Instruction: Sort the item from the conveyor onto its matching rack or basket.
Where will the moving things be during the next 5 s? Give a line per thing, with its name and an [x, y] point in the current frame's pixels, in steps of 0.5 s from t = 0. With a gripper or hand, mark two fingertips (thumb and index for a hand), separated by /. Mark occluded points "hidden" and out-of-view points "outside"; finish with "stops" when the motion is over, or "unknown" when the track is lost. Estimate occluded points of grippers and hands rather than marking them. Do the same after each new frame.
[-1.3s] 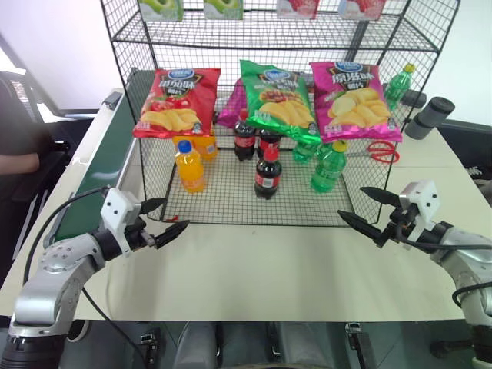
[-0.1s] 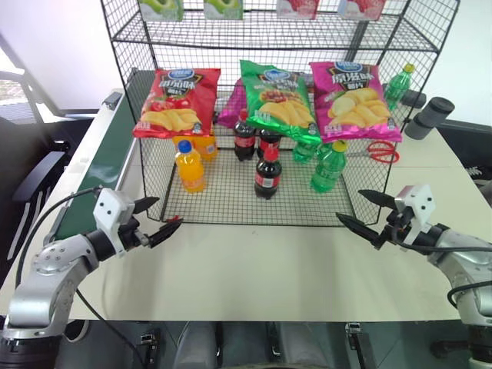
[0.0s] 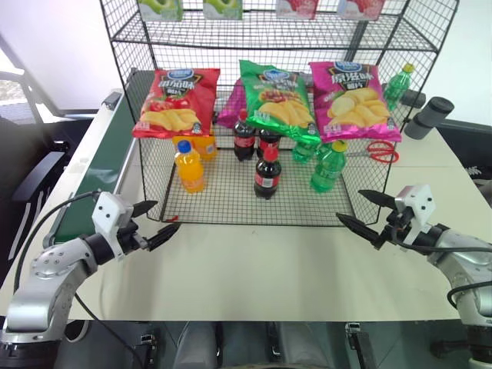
cola bottle with red cap: [268, 174] [268, 174] [268, 174] [268, 174] [204, 131] [141, 89] [102, 57] [128, 68] [127, 75] [122, 83] [116, 91]
left gripper: [158, 202]/[181, 223] [149, 201]/[175, 219] [140, 199]/[168, 215] [132, 199]/[162, 213] [115, 197]/[148, 207] [99, 195]/[133, 201] [81, 194]/[118, 197] [75, 191]/[112, 192] [63, 192]/[101, 190] [56, 194]/[96, 189] [62, 191]/[102, 187]
right gripper: [358, 191]/[335, 214] [354, 191]/[331, 213] [349, 191]/[326, 213] [344, 192]/[321, 213] [331, 191]/[310, 213] [318, 189]/[298, 214] [305, 188]/[285, 213] [291, 184]/[272, 209] [277, 181]/[258, 209] [267, 180]/[249, 207] [267, 179]/[249, 206]
human hand: outside outside outside [266, 158]/[278, 161] [192, 113]/[206, 114] [118, 69]/[133, 68] [74, 35]/[90, 33] [103, 42]/[124, 37] outside outside outside

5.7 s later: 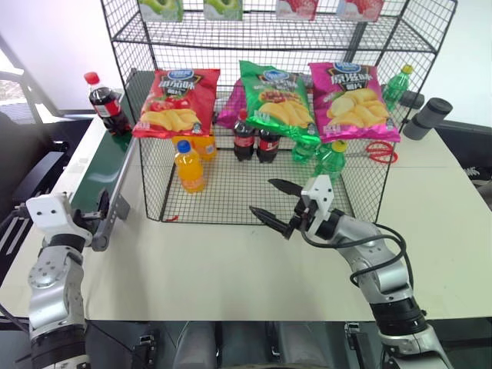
cola bottle with red cap: [108, 106] [101, 119] [93, 134] [84, 151] [74, 172] [65, 192] [77, 138] [184, 171] [228, 193] [232, 198] [250, 181]
left gripper: [66, 192]/[105, 189] [64, 195]/[104, 191] [64, 196]/[104, 191] [63, 196]/[103, 191] [61, 197]/[101, 191] [56, 196]/[91, 190] [70, 151]/[114, 150] [179, 180]/[207, 194] [221, 196]/[241, 221] [226, 200]/[247, 226] [202, 200]/[221, 227]
right gripper: [268, 180]/[249, 207] [268, 180]/[248, 206] [266, 180]/[247, 206] [265, 179]/[247, 205] [256, 197]/[241, 227] [254, 198]/[240, 229] [253, 183]/[239, 214] [241, 173]/[226, 205] [229, 178]/[214, 211] [231, 184]/[218, 209] [254, 167]/[238, 189]

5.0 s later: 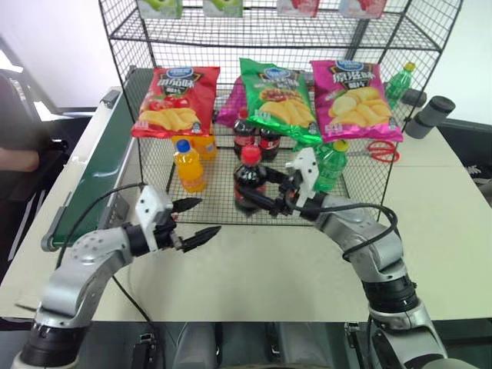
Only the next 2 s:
cola bottle with red cap: [250, 181] [261, 176] [265, 171] stops
left gripper: [202, 200]/[221, 227] [193, 200]/[215, 222] [190, 198]/[213, 218] stops
right gripper: [254, 167]/[238, 189] [269, 166]/[248, 178] [277, 164]/[251, 169] [284, 160]/[259, 173] [292, 161]/[268, 186]

